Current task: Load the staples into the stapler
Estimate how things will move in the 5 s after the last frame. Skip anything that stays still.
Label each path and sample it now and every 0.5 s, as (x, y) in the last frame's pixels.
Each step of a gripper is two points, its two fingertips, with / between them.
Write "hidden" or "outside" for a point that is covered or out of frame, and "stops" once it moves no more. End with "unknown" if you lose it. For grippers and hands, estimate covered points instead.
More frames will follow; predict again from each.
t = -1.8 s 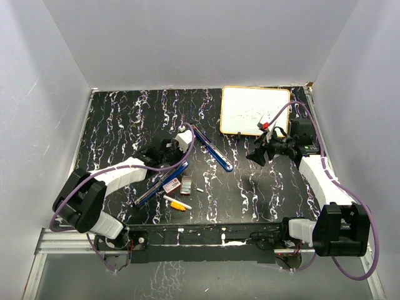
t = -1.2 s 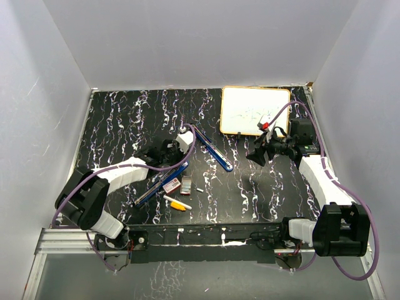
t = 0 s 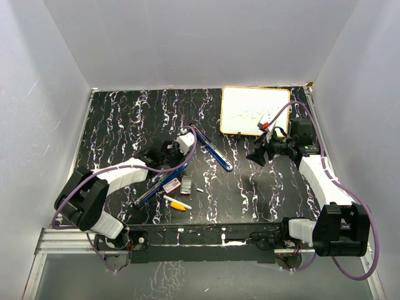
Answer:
robot's left gripper: (183, 157)/(185, 159) (182, 158)/(184, 160) (181, 160)/(183, 162) (181, 160)/(182, 162) (181, 160)/(183, 162) (180, 160)/(182, 162) (180, 160)/(182, 162) (178, 161)/(180, 163) (177, 162)/(179, 164) (176, 162)/(178, 164) (174, 163)/(176, 165)

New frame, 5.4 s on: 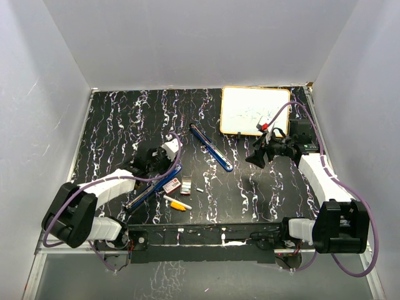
robot's left gripper: (174, 163)/(176, 165) (174, 165)/(175, 167) (174, 166)/(176, 169) (172, 166)/(177, 172) (171, 152)/(177, 164) (193, 185)/(190, 197) (167, 152)/(171, 164) (158, 140)/(165, 153) stops
robot's right gripper: (245, 159)/(252, 145) (245, 158)/(252, 144) (245, 158)/(252, 144) (245, 158)/(252, 144) (230, 160)/(236, 145) (234, 158)/(242, 145) (210, 181)/(214, 167) (201, 197)/(206, 183) (201, 190)/(204, 182) (201, 192)/(203, 184) (201, 191)/(201, 188)

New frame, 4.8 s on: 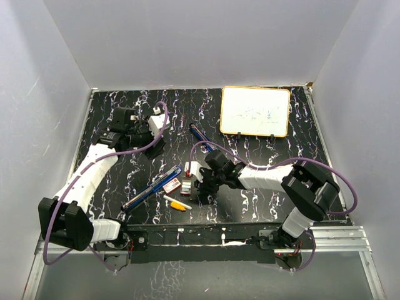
small silver staple strip: (199, 190) (199, 190) (202, 149) (195, 121) (189, 118) stops
robot's left gripper: (157, 138)/(165, 151) (158, 137)/(167, 151) (165, 126)/(175, 138) (180, 107)/(186, 111) (184, 111)/(185, 114) (186, 111)/(186, 114) (188, 113)/(187, 115) stops
robot's right gripper: (201, 192)/(202, 187) (201, 191)/(202, 188) (202, 149)/(203, 146) (196, 123)/(197, 122) (191, 119)/(192, 118) stops

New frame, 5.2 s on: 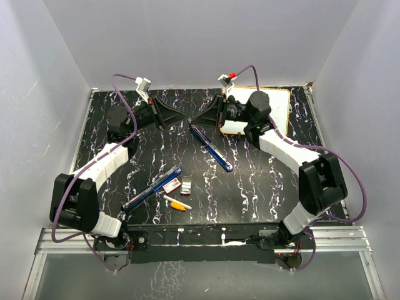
small silver staple strip: (189, 120) (190, 121) (183, 130) (172, 152) (166, 169) hidden hidden hidden hidden hidden hidden
robot's left gripper: (189, 114)/(189, 115) (189, 115)/(189, 115) (185, 124)/(186, 125) (167, 158)/(168, 161) (166, 168)/(168, 170) stops
robot's right gripper: (190, 121)/(190, 120) (190, 122)/(190, 119) (205, 121)/(208, 116) (219, 144)/(223, 135) (226, 150)/(231, 143) (227, 147)/(232, 139) (229, 146)/(235, 137) (230, 146)/(236, 137) stops

